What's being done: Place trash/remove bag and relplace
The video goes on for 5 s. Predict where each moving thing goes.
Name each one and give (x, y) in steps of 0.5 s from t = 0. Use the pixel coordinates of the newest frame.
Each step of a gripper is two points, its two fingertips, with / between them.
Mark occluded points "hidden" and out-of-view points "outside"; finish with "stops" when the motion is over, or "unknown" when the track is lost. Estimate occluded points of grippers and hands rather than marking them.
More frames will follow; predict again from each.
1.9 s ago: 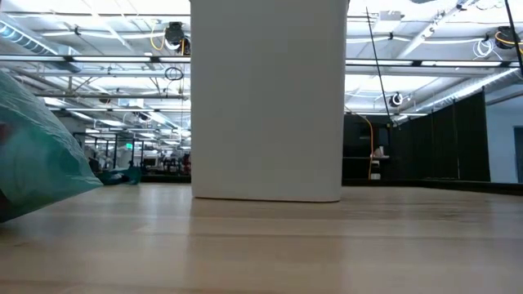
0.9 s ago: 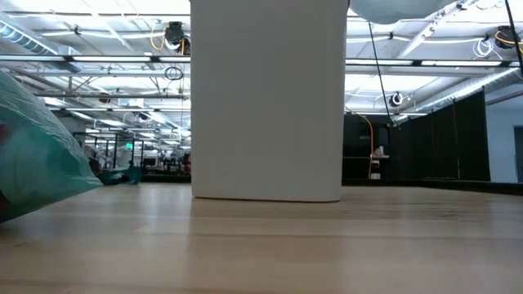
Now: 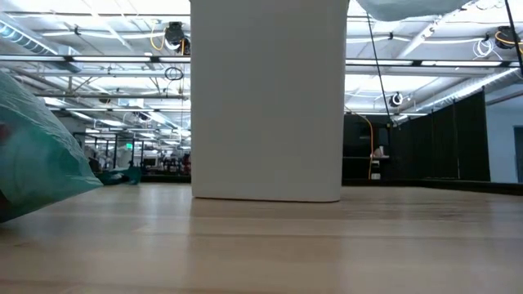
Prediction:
white plastic trash bin: (268, 95) (268, 95) (268, 95) (268, 95) (268, 95) (270, 94) (272, 94) (273, 94) (273, 94) (273, 94) (234, 94)
empty pale green bin liner: (407, 5) (404, 4) (402, 5) (371, 14) (369, 23) (371, 21) (369, 15) (373, 15) (376, 16) (377, 17) (362, 29)
robot's right gripper: outside outside outside outside outside outside (264, 23)/(264, 23) (269, 3)/(269, 3) outside (296, 5)/(297, 8) (277, 56)/(277, 56)

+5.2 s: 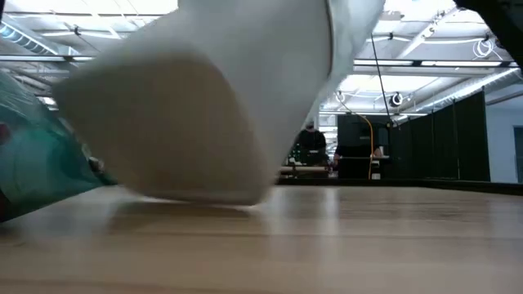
white plastic trash bin: (208, 94) (183, 104) (168, 110) (168, 110) (167, 109) (166, 105) (165, 102) (182, 99) (204, 96) (231, 93) (273, 90)
empty pale green bin liner: (351, 37) (366, 102) (374, 140) hidden hidden hidden hidden hidden hidden (168, 17) (171, 48)
robot's right gripper: (284, 78)/(284, 78) (260, 21)/(260, 21) (282, 24)/(284, 35) outside/(310, 25) outside/(307, 28) (306, 19)/(301, 57) (280, 4)/(274, 39) (249, 20)/(249, 20) (284, 27)/(284, 27) (300, 34)/(300, 34) (318, 34)/(318, 34)

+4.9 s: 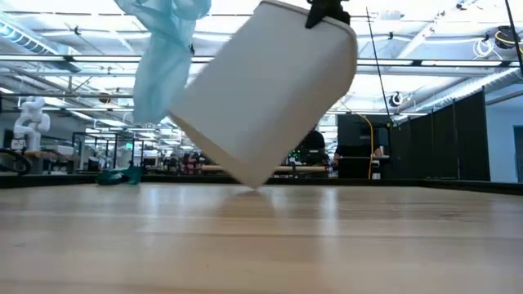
white plastic trash bin: (268, 90) (285, 90) (277, 84) (248, 90) (272, 80) (286, 89) (290, 94) (282, 94) (275, 96) stops
empty pale green bin liner: (165, 46) (187, 53) (177, 55) (154, 54) (151, 58) (176, 57) (189, 55) (187, 56) (181, 57) (174, 56) (166, 46)
robot's right gripper: (309, 30)/(309, 30) (332, 35)/(332, 35) (319, 12)/(319, 12) (300, 44)/(300, 44) (306, 10)/(306, 10) (309, 12)/(309, 13) (310, 22)/(310, 22) (293, 24)/(293, 25) (280, 11)/(280, 20) outside/(275, 13) outside

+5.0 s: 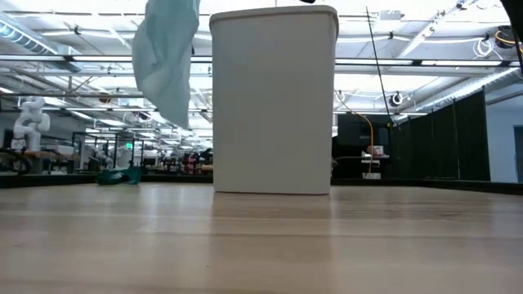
empty pale green bin liner: (166, 46) (166, 29) (174, 23) (183, 16) (189, 11) (223, 9) (255, 7) (272, 10) (289, 13) (295, 17) (296, 19)
robot's right gripper: outside outside outside outside/(287, 5) (291, 0)/(293, 10) outside outside/(325, 1) outside/(327, 4) outside outside outside

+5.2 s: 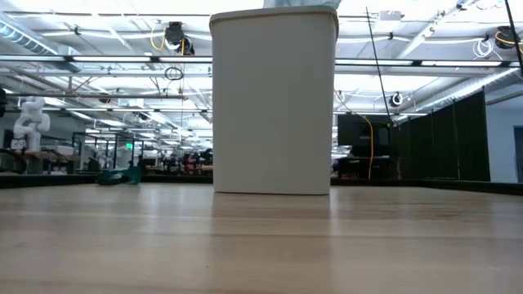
empty pale green bin liner: (296, 20) (287, 21) (278, 23) (271, 24) (267, 24) (264, 24) (261, 23) stops
robot's right gripper: outside outside (291, 7)/(291, 7) (287, 33)/(287, 33) (289, 49)/(289, 49) (292, 59)/(292, 59) (289, 26)/(289, 26) (286, 36)/(286, 36) (290, 57)/(290, 57) (282, 48)/(282, 48) (288, 30)/(288, 30)

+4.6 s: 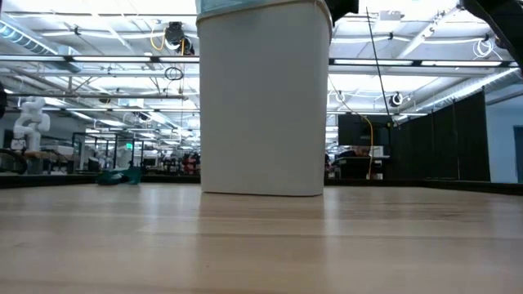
empty pale green bin liner: (258, 23) (258, 23) (257, 23) (254, 23) (254, 23) (254, 23) (256, 22) (257, 22) (259, 21) (264, 21) (269, 21)
robot's right gripper: (281, 43)/(281, 43) (289, 33)/(289, 33) (283, 43)/(283, 43) (275, 58)/(275, 58) (273, 38)/(273, 38) (267, 29)/(268, 30) (279, 25)/(283, 35) outside outside outside outside

